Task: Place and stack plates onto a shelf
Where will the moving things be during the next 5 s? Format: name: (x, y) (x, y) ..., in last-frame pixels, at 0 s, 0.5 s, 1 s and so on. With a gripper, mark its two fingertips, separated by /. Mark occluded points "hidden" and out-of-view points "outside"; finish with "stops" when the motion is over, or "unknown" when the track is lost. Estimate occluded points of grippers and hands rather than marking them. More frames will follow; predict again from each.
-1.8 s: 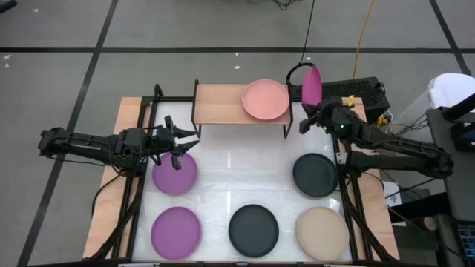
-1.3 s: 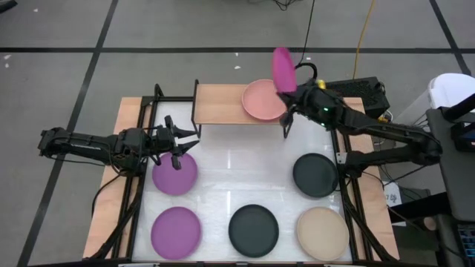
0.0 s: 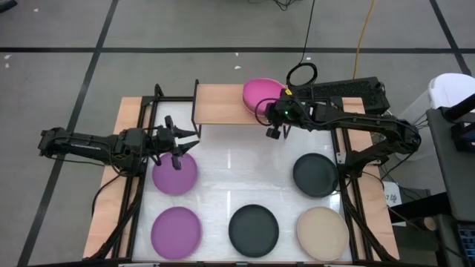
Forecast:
robot's left gripper: (198, 133)/(200, 141) (198, 133)/(200, 141) (198, 134)/(200, 142) (207, 145)/(208, 153) (204, 158)/(205, 165) (196, 159)/(199, 166) (196, 165)/(196, 172) (185, 177)/(188, 183) (187, 178)/(190, 185) (188, 181)/(191, 187) (194, 182)/(196, 189)
robot's right gripper: (266, 112)/(267, 109) (264, 116)/(267, 108) (268, 131)/(271, 121) (266, 145)/(268, 135) (267, 148)/(269, 138) stops

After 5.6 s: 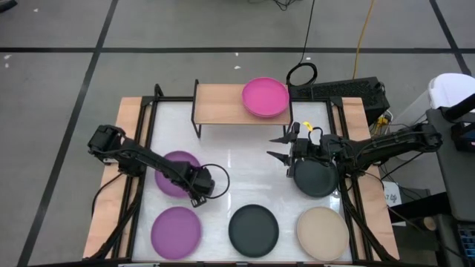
purple plate: (178, 174) (191, 170) (209, 154) (236, 118) (256, 99) (265, 93) stops
robot's left gripper: (195, 183)/(197, 190) (192, 183)/(192, 184) (206, 182)/(206, 182) (224, 140)/(224, 141) (244, 113)/(244, 114) (251, 112)/(251, 113) (253, 108)/(252, 110) (250, 94)/(249, 103) (228, 99)/(230, 111) (220, 148)/(220, 159) (214, 145)/(215, 156)
robot's right gripper: (267, 151)/(268, 141) (267, 151)/(268, 141) (267, 148)/(269, 138) (278, 149)/(280, 139) (280, 156)/(281, 145) (280, 157)/(281, 146) (280, 157)/(281, 146) (280, 157)/(281, 146) (279, 158)/(279, 147) (277, 160)/(277, 149) (268, 159)/(269, 149)

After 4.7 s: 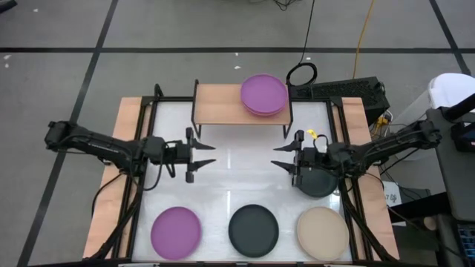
dark green plate: (315, 175) (315, 175) (315, 175) (315, 175) (315, 175) (315, 175) (311, 167) (303, 164) (282, 169) (261, 164) (247, 139)
robot's left gripper: (216, 148)/(216, 159) (214, 146)/(215, 157) (214, 147)/(215, 157) (214, 147)/(215, 158) (214, 147)/(215, 158) (214, 147)/(215, 158) (214, 147)/(215, 158) (214, 147)/(215, 158) (199, 141)/(200, 152) (192, 139)/(193, 149) (189, 130)/(192, 140)
robot's right gripper: (271, 160)/(272, 150) (270, 159)/(270, 148) (283, 175)/(285, 167) (292, 183)/(295, 176) (292, 182)/(296, 176) (292, 183)/(296, 177) (294, 183)/(297, 178) (295, 182)/(295, 182) (281, 182)/(281, 182) (268, 177)/(268, 177) (257, 153)/(257, 153)

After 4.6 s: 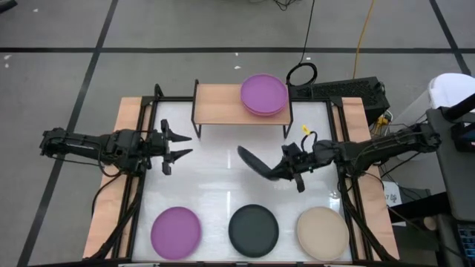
dark green plate: (257, 163) (244, 133) (231, 103) (221, 86) (218, 91) (216, 94) (217, 98) stops
robot's left gripper: (192, 139)/(193, 149) (189, 129)/(192, 139) (189, 130)/(192, 140) (189, 130)/(192, 140) (189, 130)/(192, 140) (189, 130)/(192, 140) (189, 130)/(192, 140) (189, 130)/(192, 140) (193, 139)/(194, 149) (207, 158)/(206, 168) (191, 192)/(188, 201)
robot's right gripper: (267, 173)/(267, 173) (252, 146)/(252, 146) (227, 104)/(227, 104) (222, 107)/(222, 107) (217, 113)/(217, 113) (217, 114)/(217, 114) (218, 115)/(219, 114) (218, 117)/(219, 112) (219, 126)/(220, 118) (237, 160)/(236, 152) (256, 166)/(256, 158)

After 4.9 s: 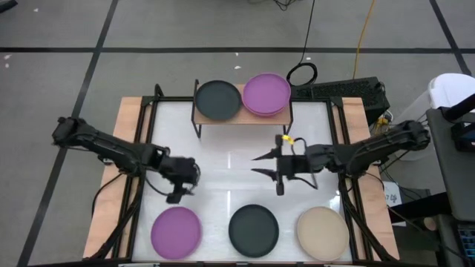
purple plate: (176, 233) (176, 233) (176, 233) (176, 232) (196, 186) (213, 121) (219, 98) (218, 103) stops
robot's left gripper: (197, 186)/(193, 195) (187, 200)/(183, 209) (187, 203)/(184, 212) (186, 207)/(185, 208) (199, 166)/(199, 167) (203, 81)/(203, 81) (203, 79)/(204, 79) (202, 75)/(204, 77) (189, 76)/(190, 82) (187, 119)/(186, 126) (198, 145)/(197, 151)
robot's right gripper: (251, 168)/(251, 160) (265, 164)/(266, 156) (266, 165)/(266, 157) (266, 166)/(266, 157) (266, 165)/(266, 157) (267, 168)/(267, 160) (267, 168)/(267, 160) (267, 168)/(267, 160) (267, 164)/(267, 156) (273, 179)/(273, 172) (298, 204)/(297, 198)

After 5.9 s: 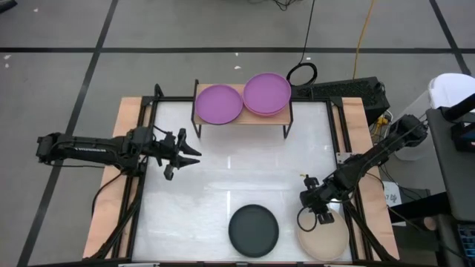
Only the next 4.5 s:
beige plate: (323, 234) (321, 234) (302, 223) (268, 178) (240, 119) (228, 98) (220, 100) (218, 102) stops
robot's left gripper: (202, 155)/(200, 161) (204, 154)/(203, 160) (205, 154)/(203, 160) (205, 154)/(203, 160) (205, 153)/(203, 159) (205, 153)/(203, 159) (205, 153)/(203, 159) (204, 155)/(203, 161) (212, 175)/(209, 182) (227, 214)/(223, 218)
robot's right gripper: (310, 212)/(308, 206) (311, 208)/(310, 208) (303, 202)/(303, 202) (270, 162)/(270, 162) (261, 96)/(261, 96) (242, 85)/(242, 85) (240, 86)/(241, 85) (241, 83)/(247, 78) (257, 99)/(260, 90) (280, 106)/(282, 96)

